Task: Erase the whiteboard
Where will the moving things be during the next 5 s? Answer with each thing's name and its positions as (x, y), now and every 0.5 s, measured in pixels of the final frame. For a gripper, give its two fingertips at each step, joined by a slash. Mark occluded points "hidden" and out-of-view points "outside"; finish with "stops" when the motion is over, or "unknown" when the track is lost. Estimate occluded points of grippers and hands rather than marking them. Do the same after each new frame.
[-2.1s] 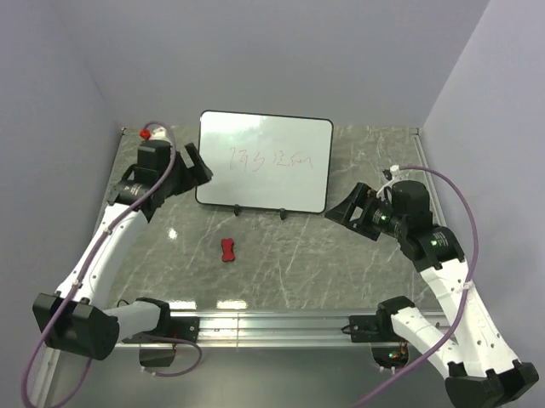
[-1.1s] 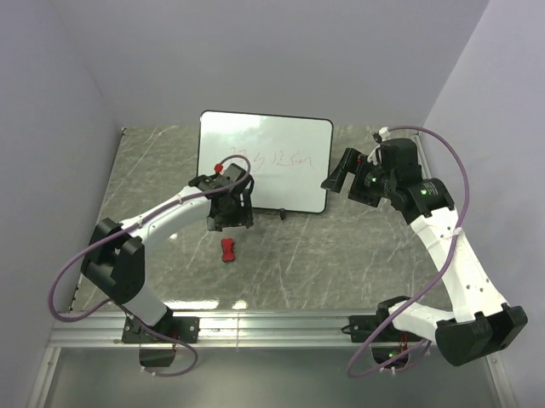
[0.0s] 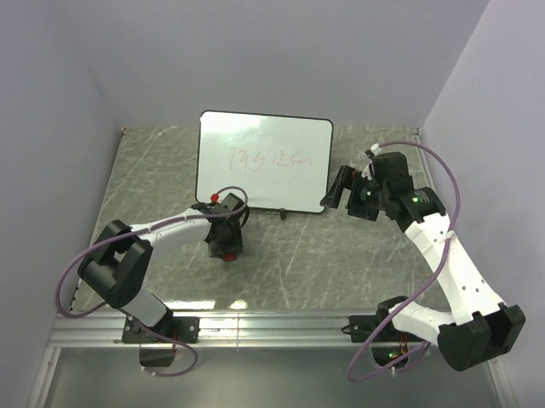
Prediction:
red bone-shaped eraser: (229, 250) (233, 240) (237, 228) (243, 213) (241, 223) (247, 218) (274, 194) (306, 176) (315, 167) (284, 150) (313, 174)
robot's left gripper: (222, 256)/(237, 254) (226, 250)/(235, 249) (228, 247)/(237, 246) (239, 217)/(248, 216) (237, 227)/(246, 227) (243, 224)/(251, 224) (273, 188)/(281, 188) (301, 174)/(308, 174) (312, 172)/(319, 172) (279, 153)/(287, 152) (309, 181)/(317, 182)
robot's right gripper: (322, 202)/(348, 211) (323, 205)/(349, 213) (326, 184)/(350, 194) (327, 150)/(344, 162) (322, 144)/(337, 155) (319, 142)/(330, 150) (321, 145)/(324, 147) (322, 149)/(325, 151) stops

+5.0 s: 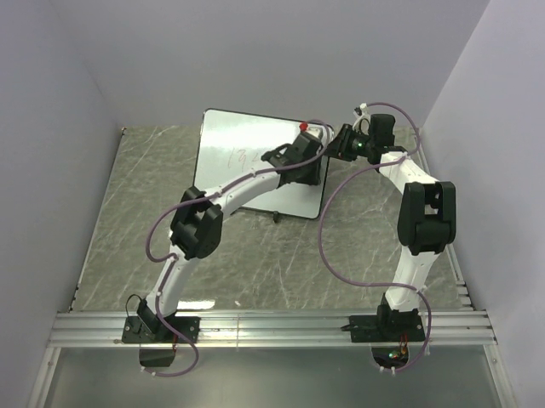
red bone-shaped eraser: (313, 174) (302, 178) (291, 154) (264, 149) (269, 160) (278, 177) (239, 158) (261, 163) (257, 163) (219, 159) (222, 157)
robot's left gripper: (309, 179)/(317, 180) (296, 181)/(303, 182) (284, 156)/(292, 156) (261, 153)/(269, 152) (266, 163)/(274, 163) (275, 182)/(282, 181) (236, 163)/(243, 161) (260, 171)/(268, 171) (270, 167)/(277, 166) (208, 167)/(215, 164) (217, 164)/(224, 162)

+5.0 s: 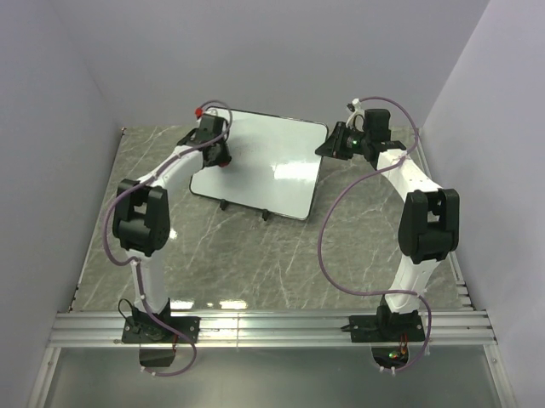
red bone-shaped eraser: (222, 157) (248, 143) (206, 151) (235, 157) (217, 151) (225, 142) (249, 159) (217, 170) (206, 167) (202, 186) (204, 236)
robot's left gripper: (220, 162)/(228, 160) (247, 146)/(254, 145) (204, 156)/(210, 154) (233, 162)/(241, 161) (218, 156)/(225, 154) (226, 141)/(233, 140) (248, 164)/(255, 164) (214, 174)/(221, 173) (204, 169)/(212, 168) (199, 186)/(207, 184) (200, 245)/(220, 238)
robot's right gripper: (316, 152)/(319, 153) (317, 154)/(320, 155) (316, 154)/(319, 154) (318, 154)/(321, 155) (318, 155)/(320, 156) (318, 155)/(320, 156) (318, 156)/(320, 157) (318, 157)/(321, 158) (318, 159)/(329, 161) (327, 154)/(347, 159) (348, 156)/(369, 167)

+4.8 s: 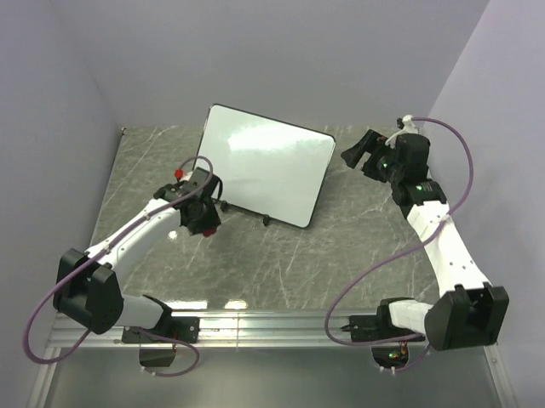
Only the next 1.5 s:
red bone-shaped eraser: (207, 225) (199, 253) stops
robot's left gripper: (202, 231)/(214, 226) (208, 245)/(231, 236) (225, 192)/(249, 186) (185, 153)/(213, 148)
robot's right gripper: (344, 153)/(365, 163) (350, 174)/(370, 187) (359, 181)/(379, 193) (362, 208)/(382, 217)

